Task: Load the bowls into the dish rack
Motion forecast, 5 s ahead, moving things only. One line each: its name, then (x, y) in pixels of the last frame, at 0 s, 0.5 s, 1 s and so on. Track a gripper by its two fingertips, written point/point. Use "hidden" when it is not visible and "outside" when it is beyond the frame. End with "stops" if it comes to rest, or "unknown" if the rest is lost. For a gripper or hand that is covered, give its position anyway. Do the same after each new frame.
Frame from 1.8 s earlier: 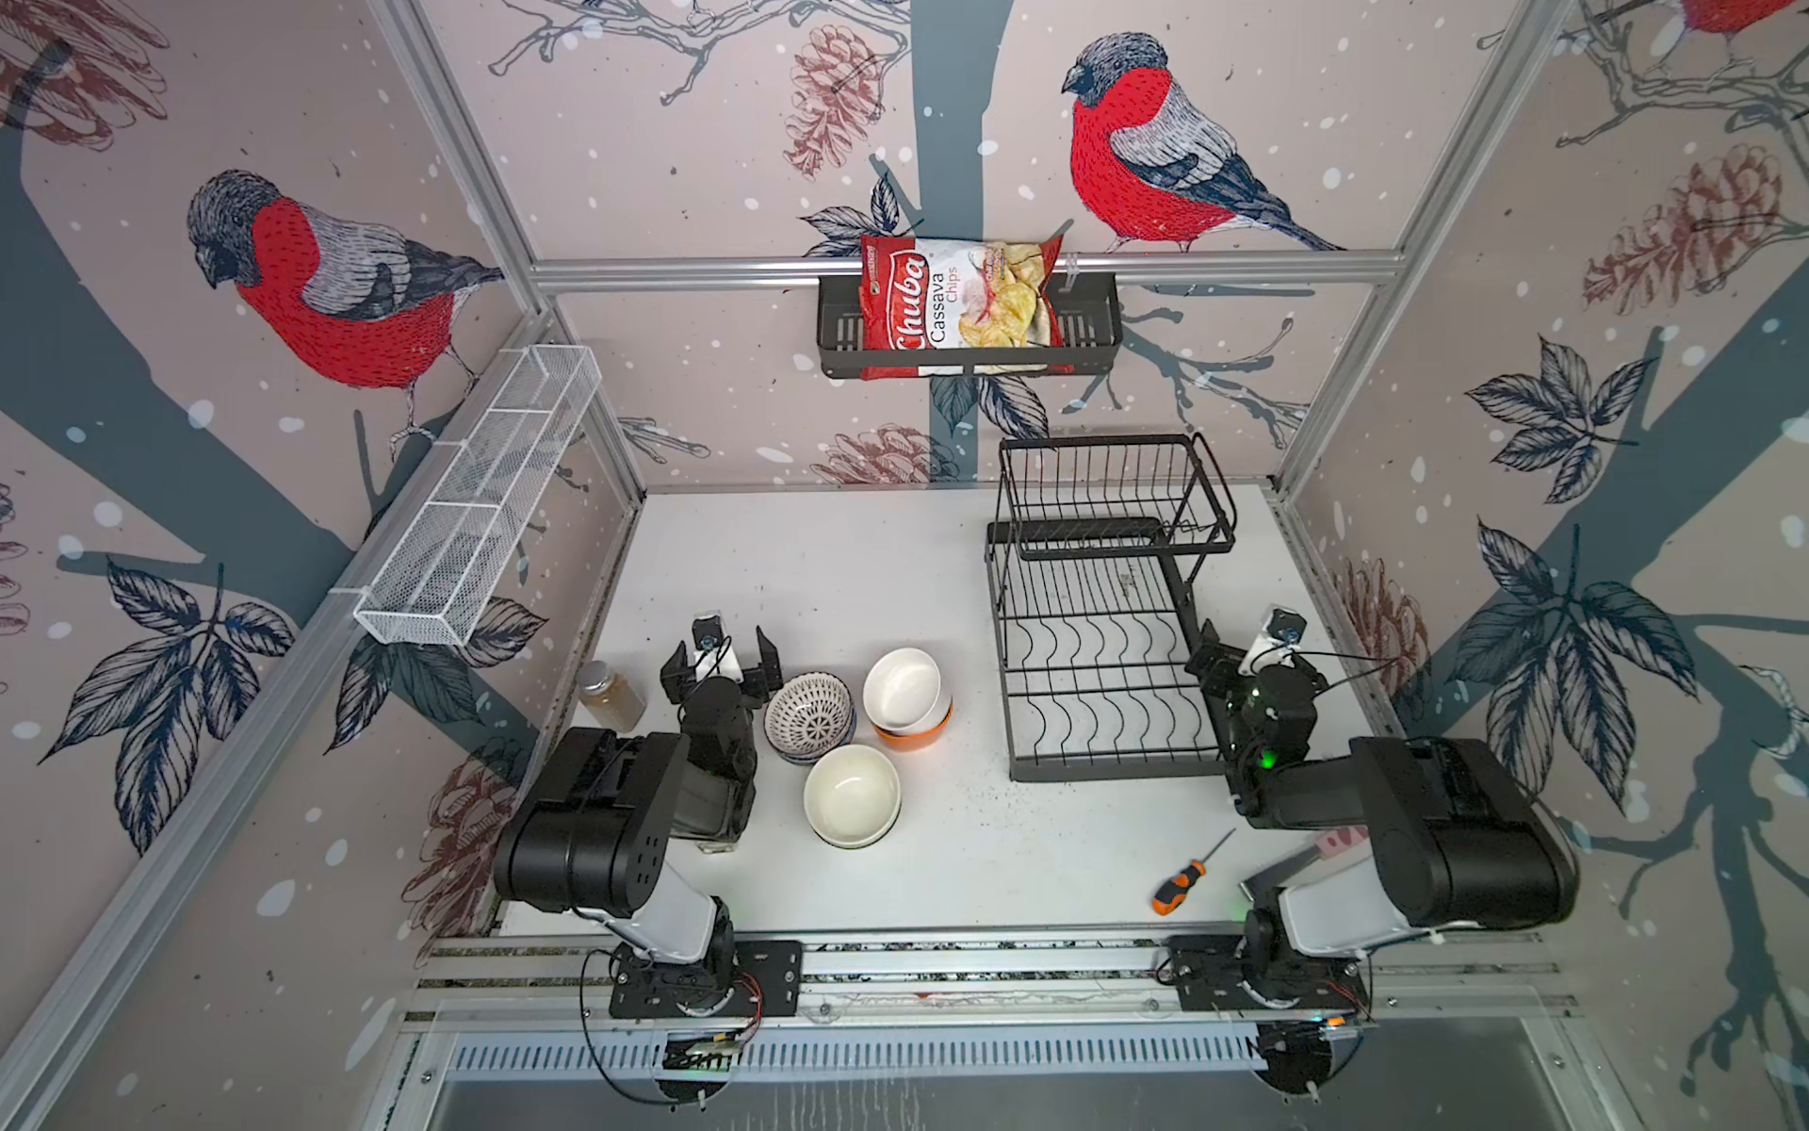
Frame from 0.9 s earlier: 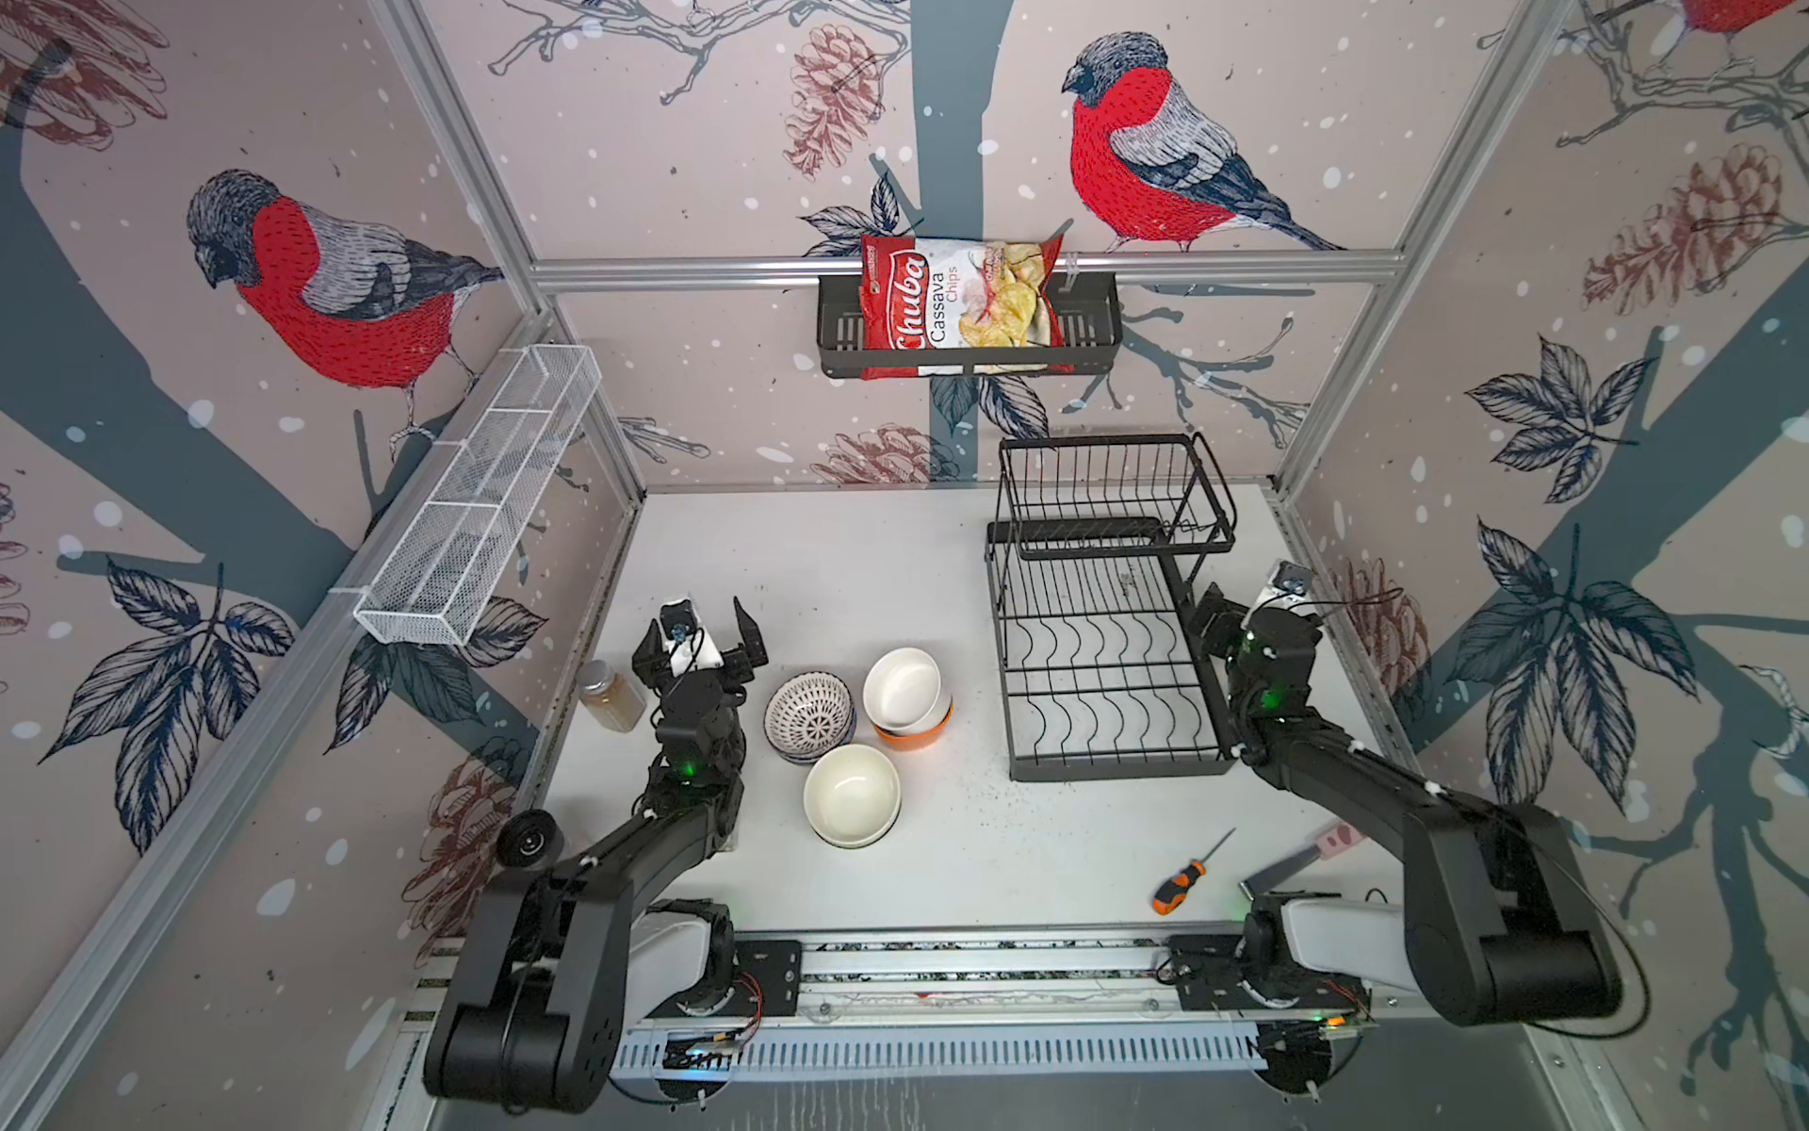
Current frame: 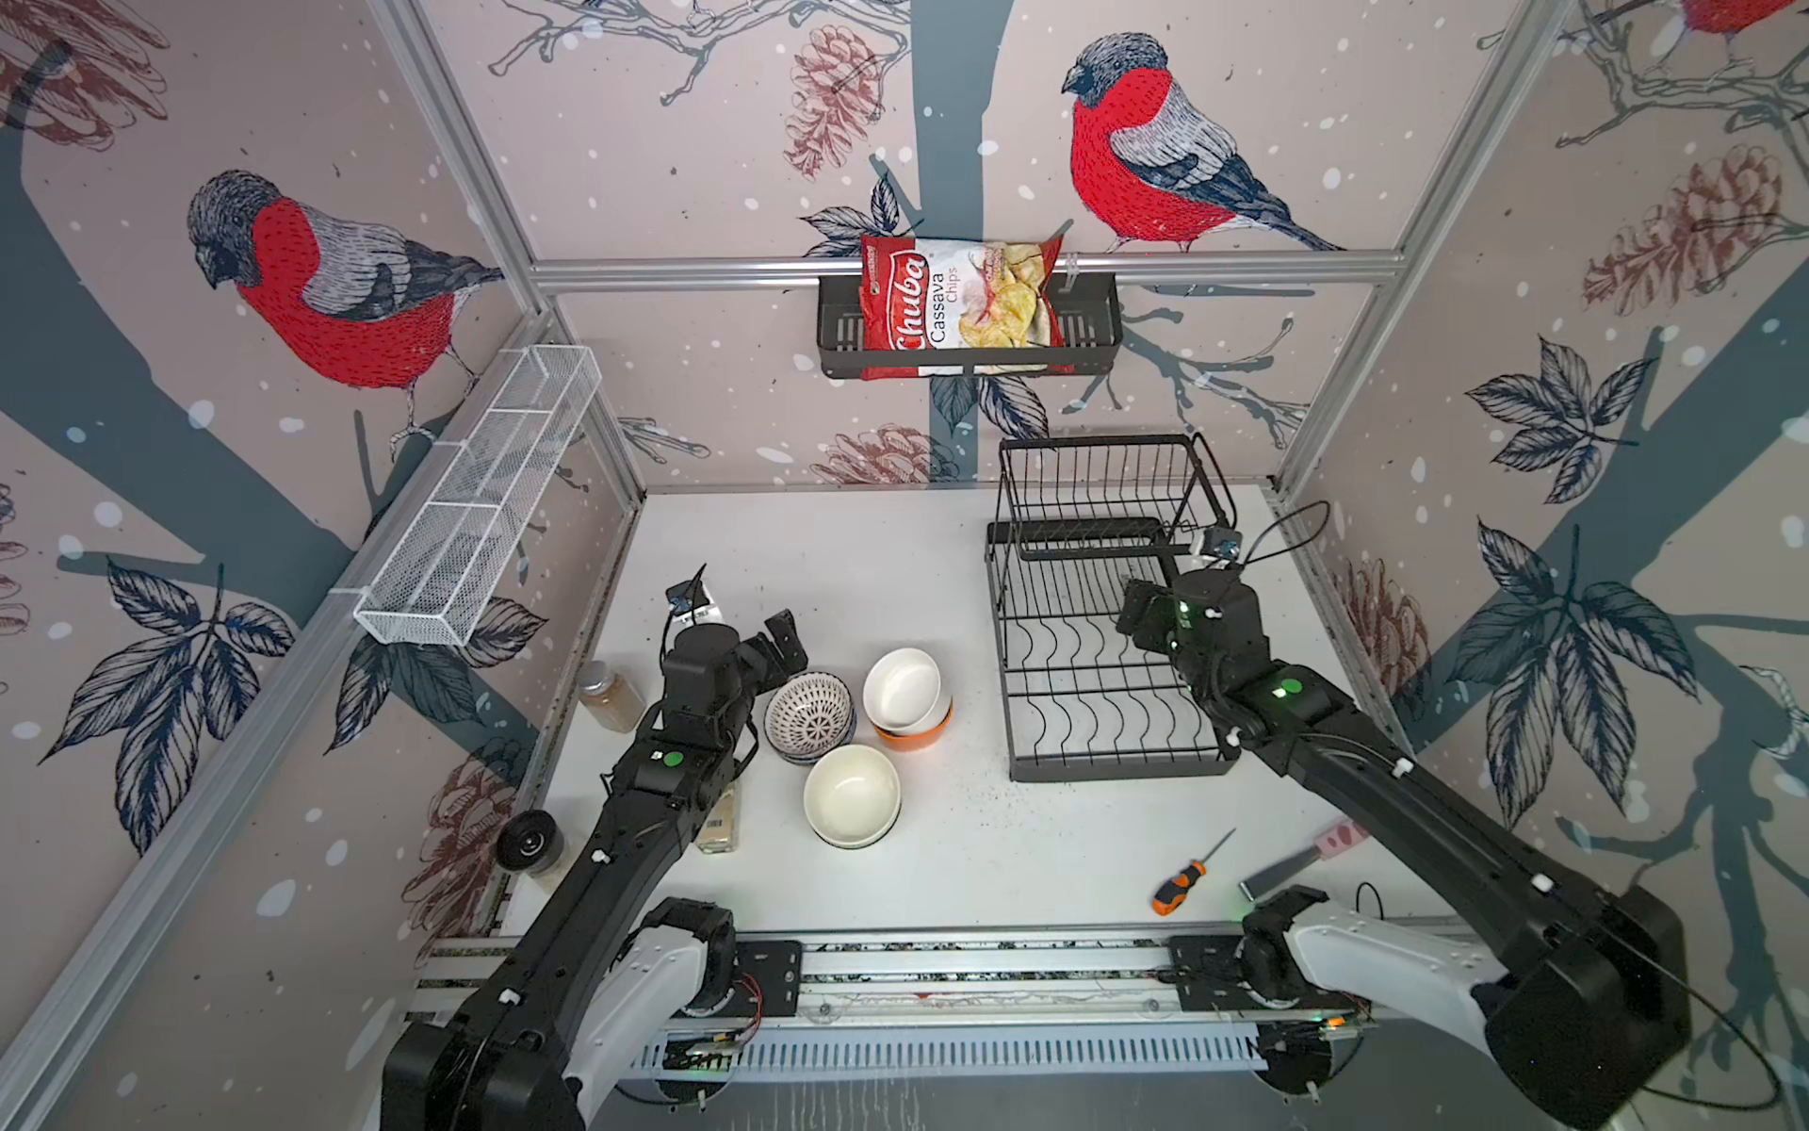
small white bowl: (904, 690) (904, 690) (904, 690) hidden hidden hidden hidden hidden hidden hidden (955, 664)
robot's left gripper: (722, 641)/(788, 615) (777, 645)/(842, 626) (849, 656)/(913, 651) (896, 675)/(949, 677) (928, 680)/(960, 683) (940, 691)/(951, 692) (942, 697)/(947, 697) (944, 685)/(949, 686) (948, 681)/(953, 682) (971, 684)/(975, 687) (1011, 685)/(1015, 689)
robot's right gripper: (1130, 584)/(1197, 598) (1045, 614)/(1108, 610) (1035, 621)/(1097, 618) (1063, 621)/(1124, 623) (1073, 630)/(1131, 634) (1072, 631)/(1130, 634) (1072, 632)/(1129, 636) (1069, 632)/(1126, 636) (1058, 628)/(1116, 630) (1048, 613)/(1108, 615) (1040, 607)/(1094, 608)

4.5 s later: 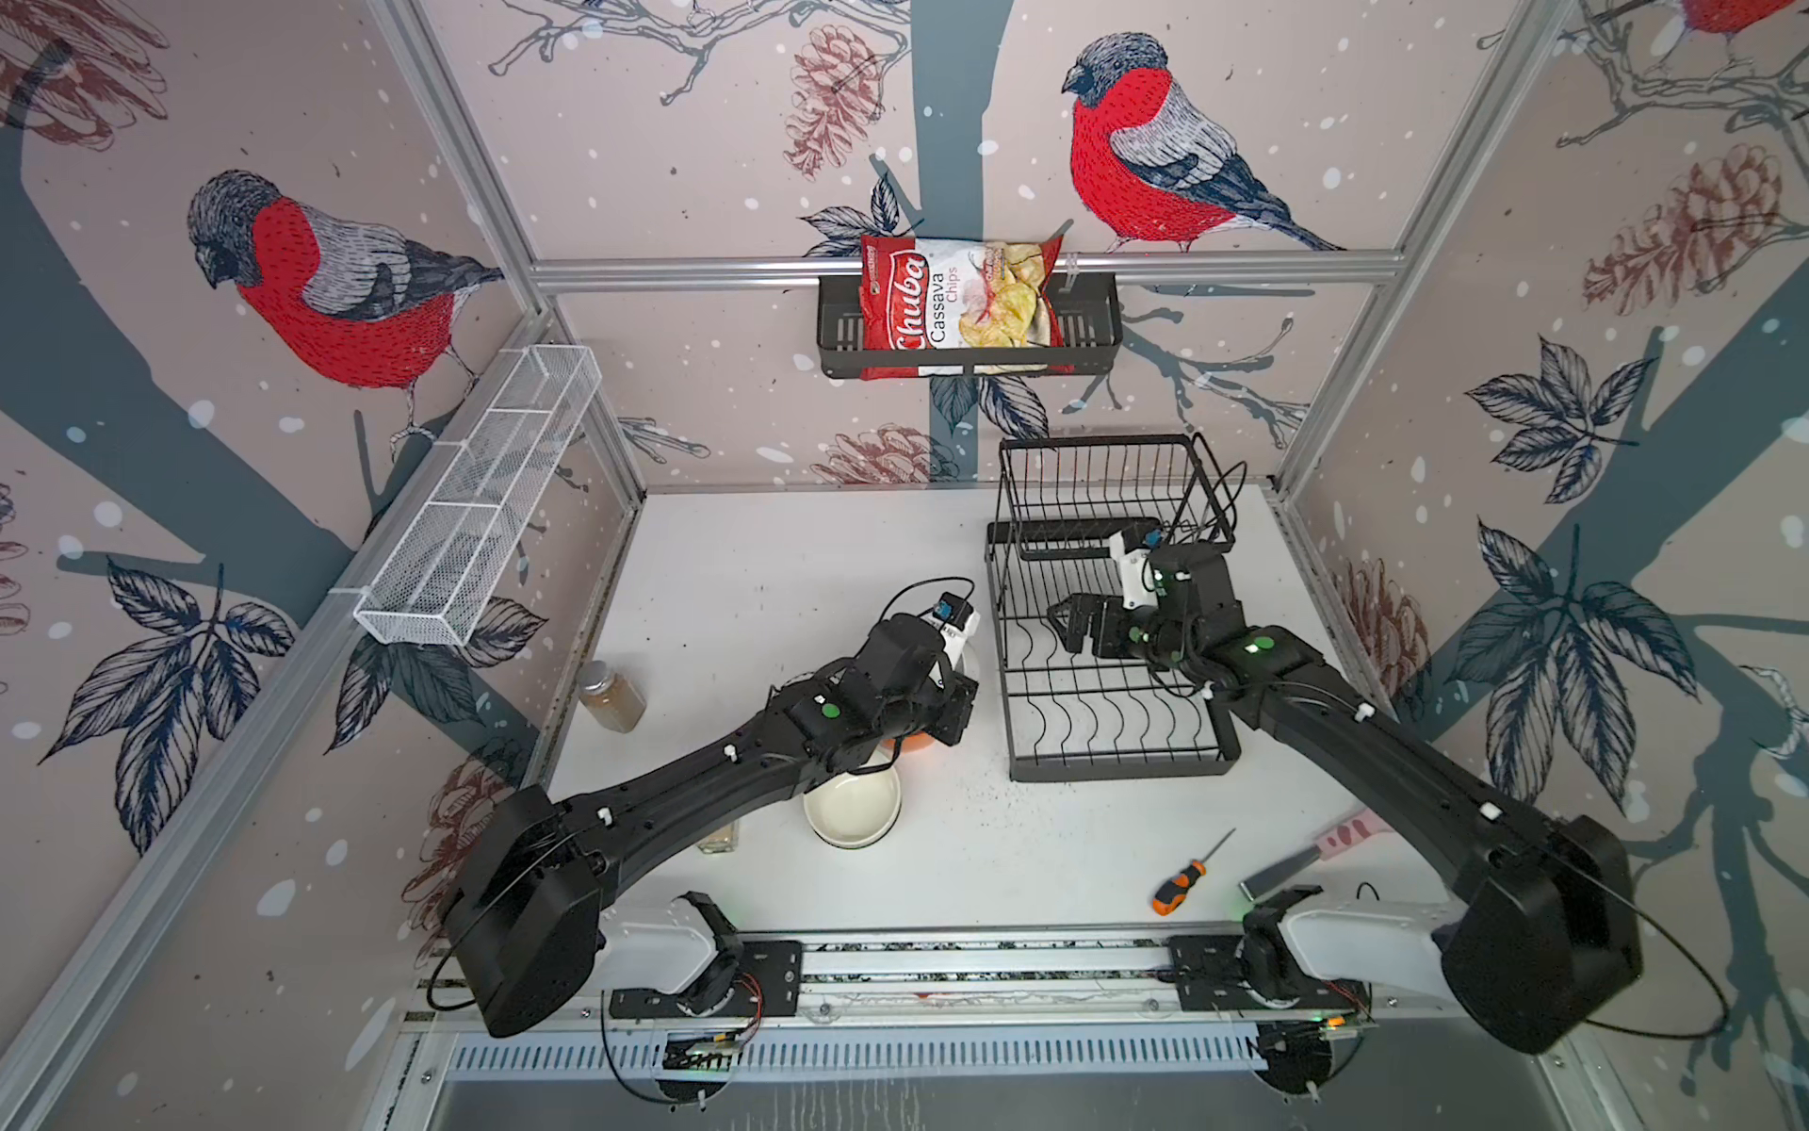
small white bowl: hidden (955, 664) (986, 645) (994, 644) (1002, 642) (1010, 641) (1020, 640) (1030, 639) (1054, 646) (1073, 638) (1089, 626)
robot's left gripper: (971, 684)/(975, 687) (1011, 685)/(1015, 689) (1025, 680)/(1029, 685) (1040, 679)/(1043, 684) (1046, 679)/(1049, 683) (1047, 681)/(1050, 685) (1048, 678)/(1051, 682) (1045, 658)/(1062, 681) (1019, 648)/(1049, 682) (975, 645)/(1030, 684) (934, 639)/(995, 663)
robot's right gripper: (1048, 613)/(1108, 615) (1040, 607)/(1094, 608) (1022, 628)/(1071, 623) (1015, 637)/(1060, 628) (1012, 644)/(1047, 636) (1016, 644)/(1042, 639) (1020, 641)/(1045, 637) (1035, 638)/(1062, 635) (1059, 642)/(1092, 639) (1079, 640)/(1116, 636) (1083, 635)/(1121, 627)

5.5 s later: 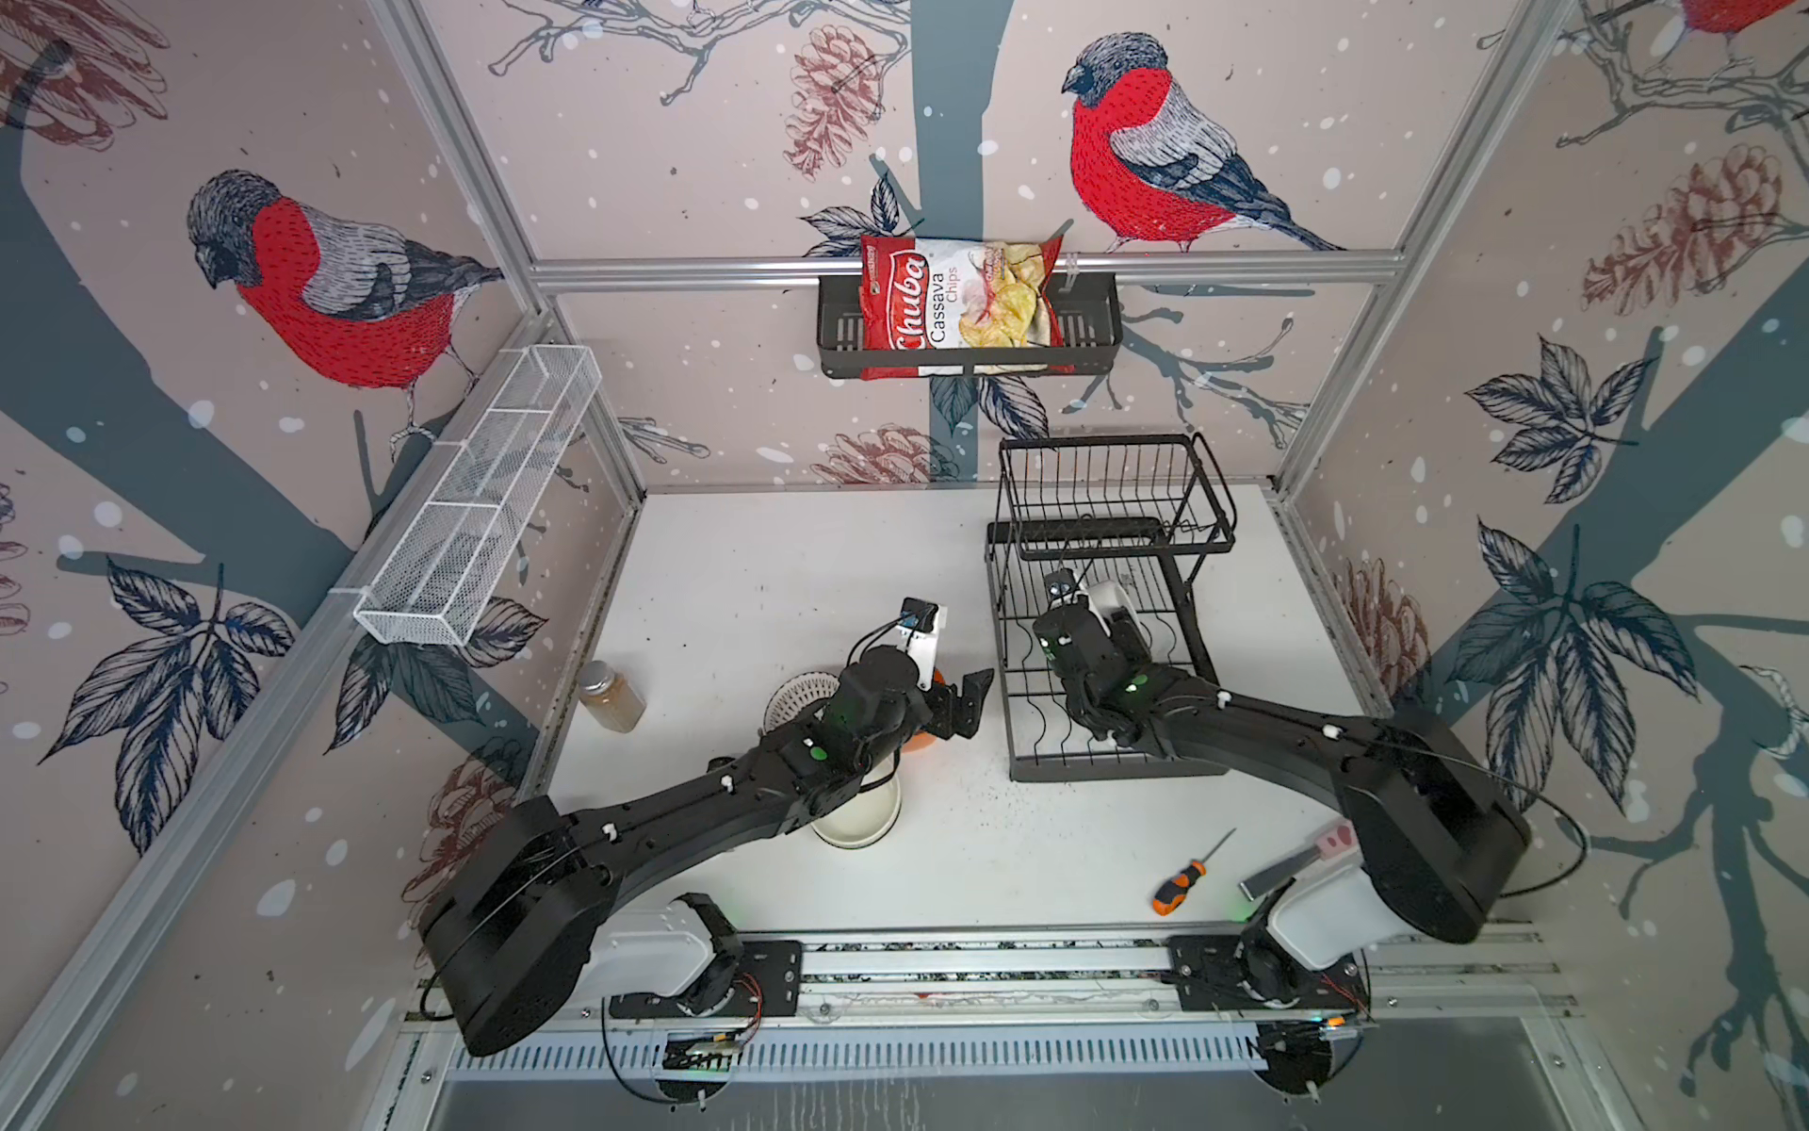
small white bowl: (1105, 614) (1116, 601) (1120, 589) (1114, 579) (1110, 573) stops
robot's right gripper: (1089, 626)/(1123, 612) (1097, 613)/(1125, 596) (1106, 598)/(1130, 580) (1107, 585)/(1130, 567) (1109, 579)/(1130, 561) (1106, 577)/(1129, 559) (1100, 583)/(1132, 560) (1090, 585)/(1129, 559) stops

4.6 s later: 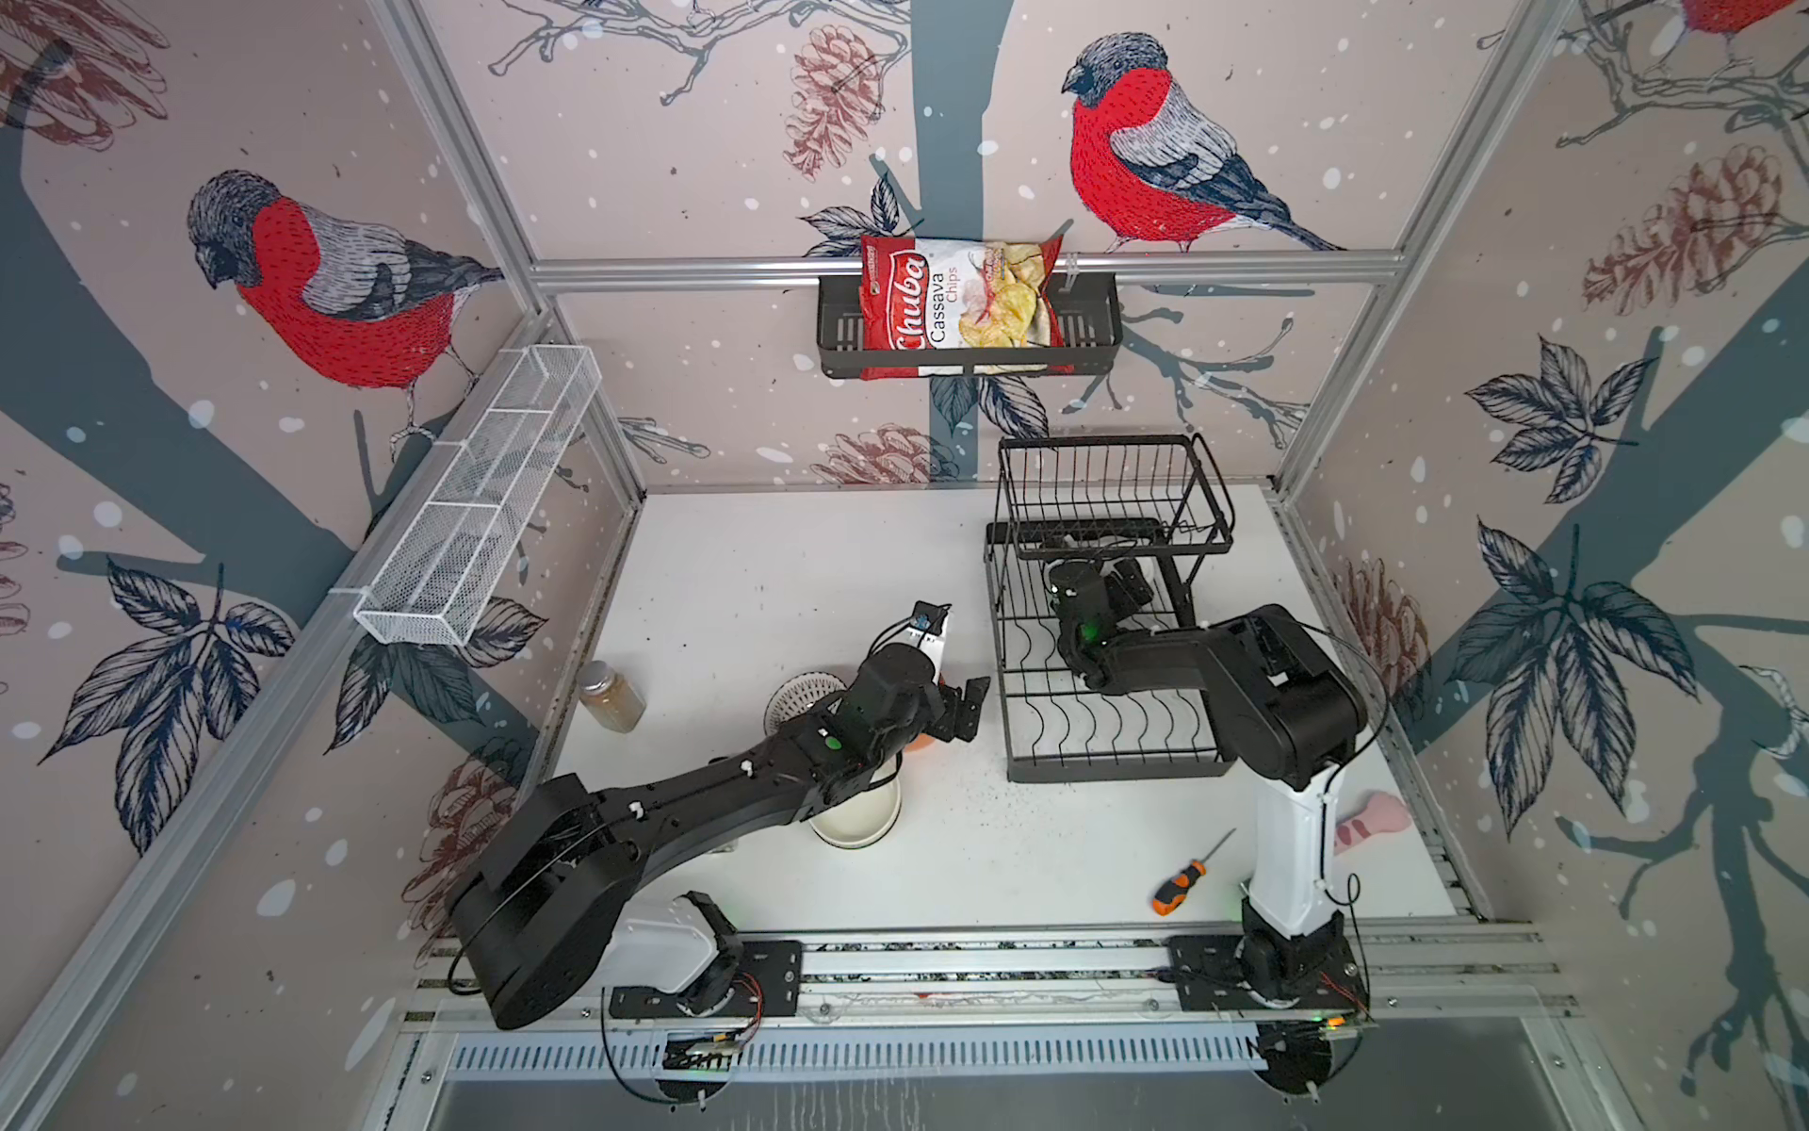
robot's left gripper: (925, 658)/(987, 681) (925, 659)/(987, 682) (923, 662)/(985, 685) (922, 664)/(984, 686) (919, 663)/(981, 684) (911, 665)/(974, 686) (905, 659)/(969, 678) (895, 661)/(961, 676) (894, 662)/(960, 676) (926, 637)/(990, 652) (961, 618)/(1023, 636)
robot's right gripper: (1084, 590)/(1131, 563) (1076, 581)/(1128, 560) (1078, 579)/(1131, 561) (1082, 583)/(1135, 565) (1064, 592)/(1118, 572) (1059, 609)/(1113, 588) (1059, 611)/(1117, 592) (1067, 648)/(1132, 634) (1057, 648)/(1122, 638) (1054, 669)/(1118, 654) (1065, 652)/(1134, 641)

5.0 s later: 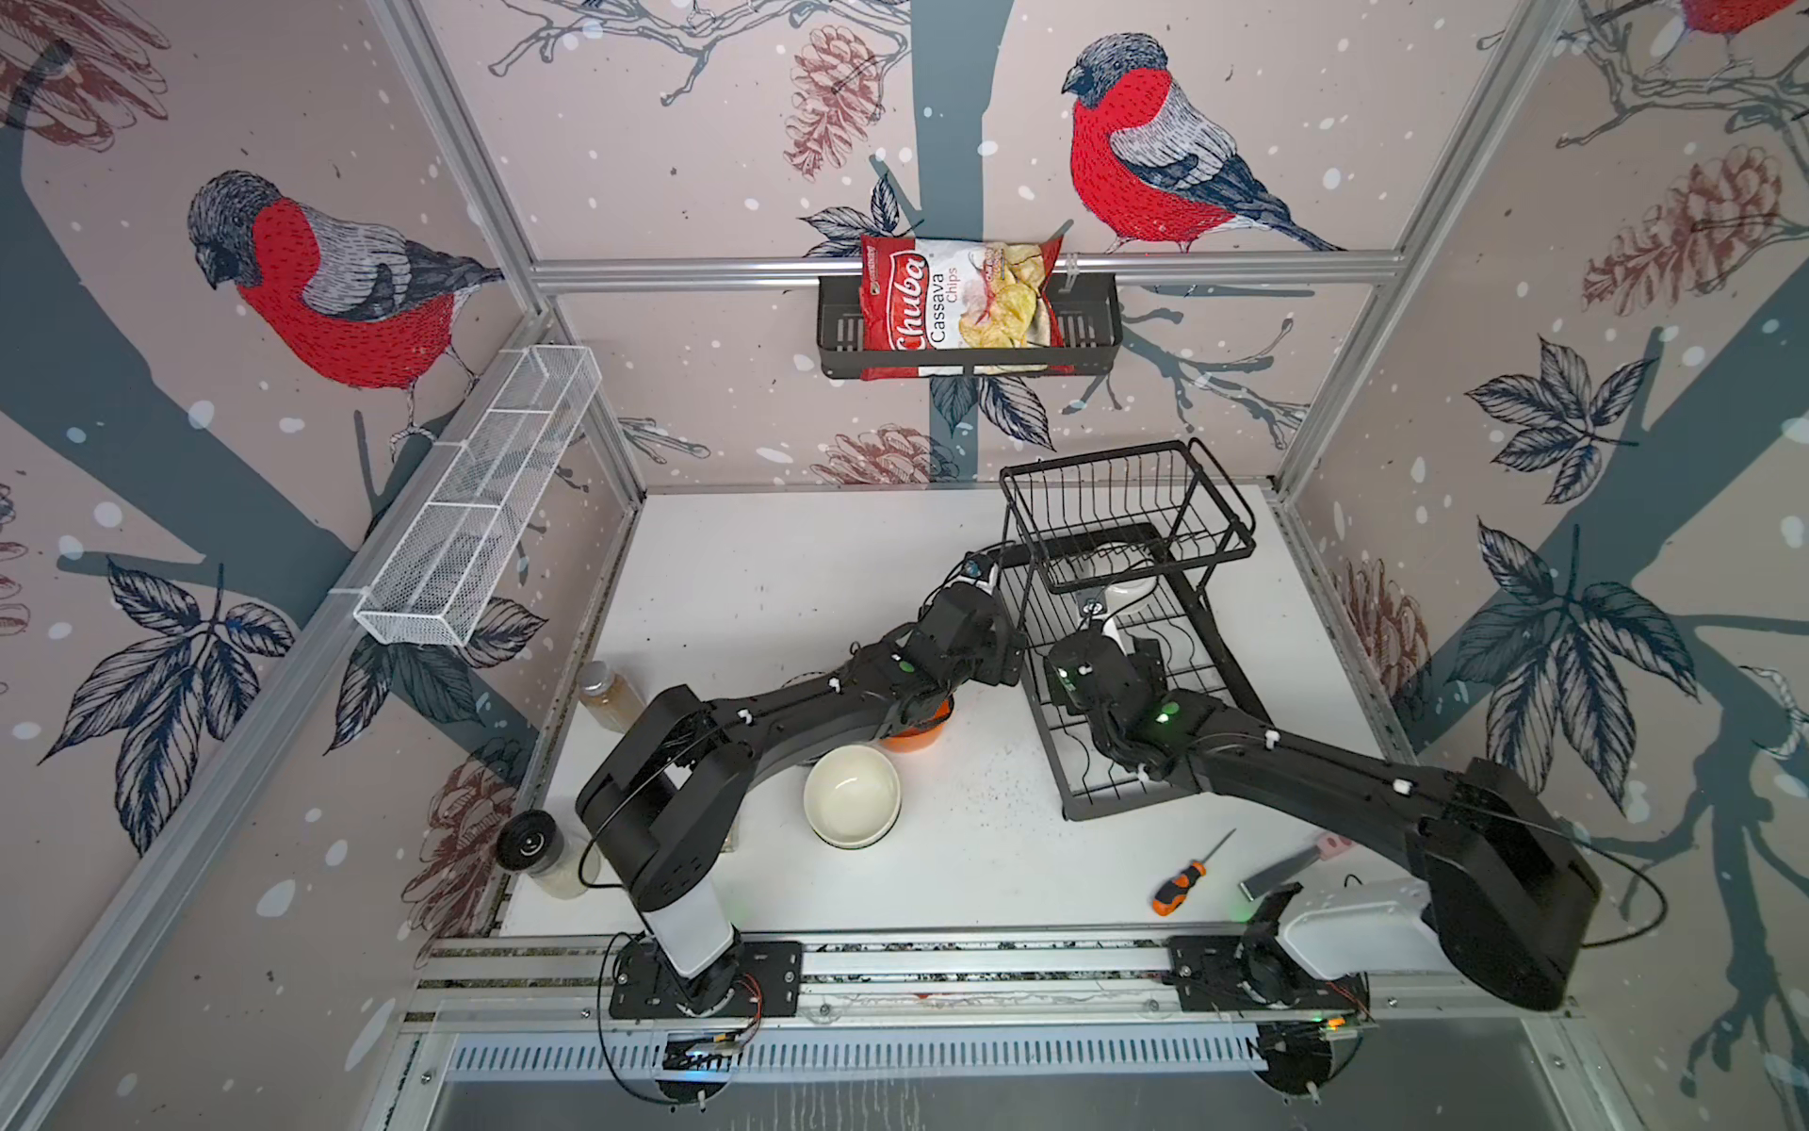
robot's left gripper: (958, 619)/(1021, 636) (965, 595)/(1026, 610) (939, 557)/(999, 569) (930, 552)/(990, 564) (919, 575)/(980, 587) (879, 597)/(944, 602) (829, 631)/(898, 623) (815, 648)/(884, 637) stops
robot's right gripper: (1064, 653)/(1132, 641) (1088, 640)/(1161, 634) (1087, 642)/(1159, 635) (1070, 625)/(1140, 620) (1047, 625)/(1114, 618) (1000, 631)/(1059, 617) (937, 665)/(980, 647) (919, 681)/(947, 668) (924, 688)/(940, 680) (934, 681)/(939, 680) (943, 666)/(946, 665)

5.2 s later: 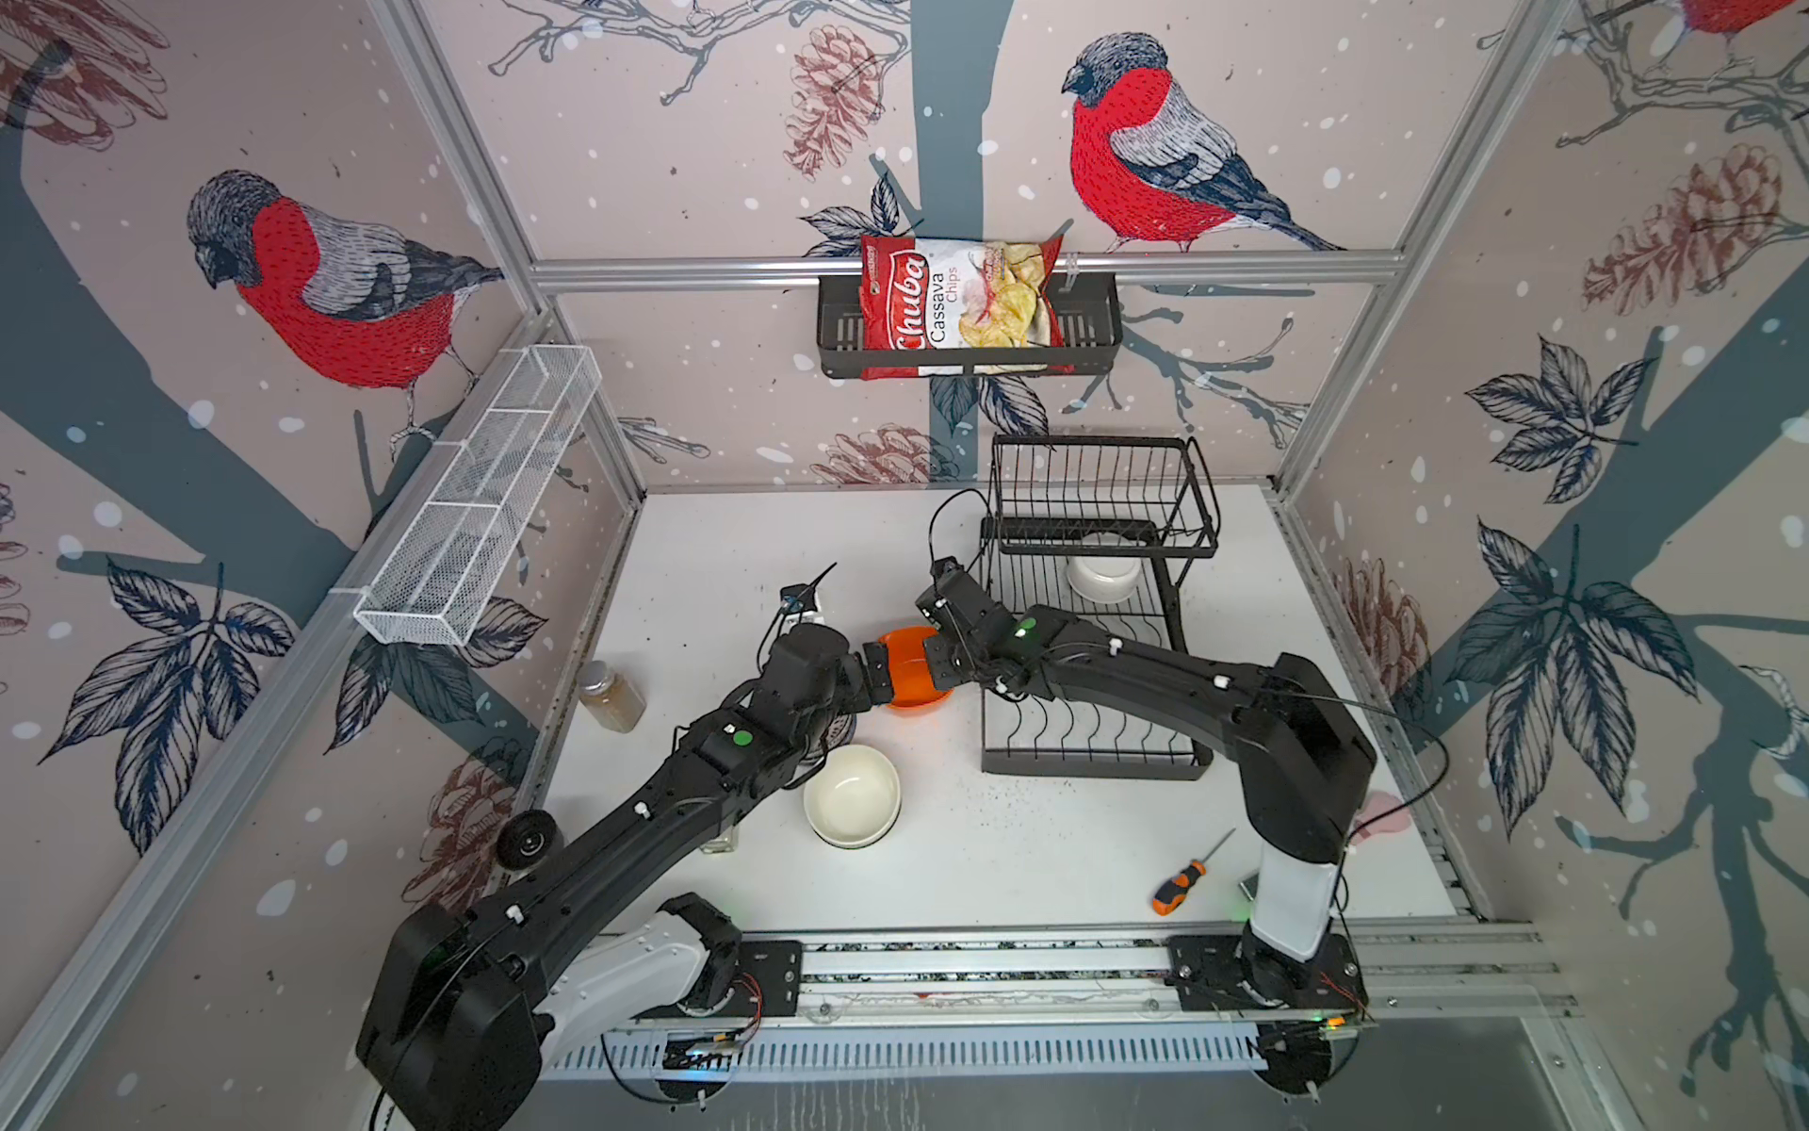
orange bowl: (910, 667) (920, 646) (935, 637) (941, 631) (940, 632) (936, 638) (938, 643) (943, 648) (952, 651) (964, 647) (969, 645)
robot's left gripper: (815, 660)/(884, 649) (831, 639)/(899, 628) (867, 632)/(916, 625) (884, 638)/(917, 633) (902, 634)/(914, 632) (908, 638)/(911, 637) (911, 636)/(914, 636) (915, 640)/(918, 640) (935, 626)/(938, 627) (947, 615)/(949, 616) (958, 612)/(961, 613)
robot's right gripper: (944, 649)/(947, 648) (956, 627)/(959, 627) (982, 615)/(985, 615) (983, 610)/(986, 609) (980, 613)/(983, 612) (969, 615)/(977, 612) (948, 619)/(987, 607) (968, 632)/(1019, 609) (981, 634)/(1033, 604) (984, 644)/(1025, 610) (978, 656)/(1013, 620)

